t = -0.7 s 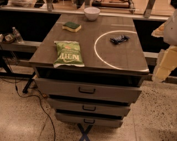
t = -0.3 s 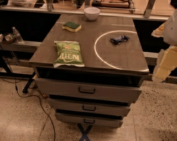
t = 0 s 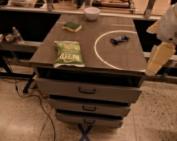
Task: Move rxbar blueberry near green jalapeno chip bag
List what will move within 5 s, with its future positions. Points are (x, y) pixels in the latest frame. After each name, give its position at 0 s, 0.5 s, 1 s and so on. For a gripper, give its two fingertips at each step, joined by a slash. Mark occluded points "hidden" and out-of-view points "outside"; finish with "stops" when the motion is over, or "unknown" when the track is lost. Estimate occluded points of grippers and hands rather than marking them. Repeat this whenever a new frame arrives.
dark blue rxbar snack bar: (120, 39) (120, 39) (120, 39) (120, 39) (120, 39) (119, 40) (117, 40) (112, 40) (100, 43) (88, 49) (79, 55)
robot gripper with yellow fingers: (149, 74)/(147, 31) (129, 52)/(135, 20) (118, 42)/(127, 21) (113, 41)/(123, 28) (113, 43)/(121, 32) (113, 44)/(119, 35) (113, 42)/(116, 37) (110, 40)/(111, 38) (99, 40)/(99, 37) (88, 44)/(87, 41) (78, 51)/(77, 48)

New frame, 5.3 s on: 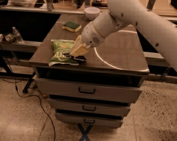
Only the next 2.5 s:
dark blue rxbar snack bar: (75, 57) (71, 52) (70, 48) (75, 48) (77, 48) (77, 48)
green jalapeno chip bag: (64, 53) (60, 51) (58, 51) stops
robot gripper with yellow fingers: (71, 55)/(71, 52) (67, 50)/(67, 47) (67, 45)/(67, 43) (72, 47)/(72, 40) (78, 53)/(78, 33) (90, 46)/(93, 23)

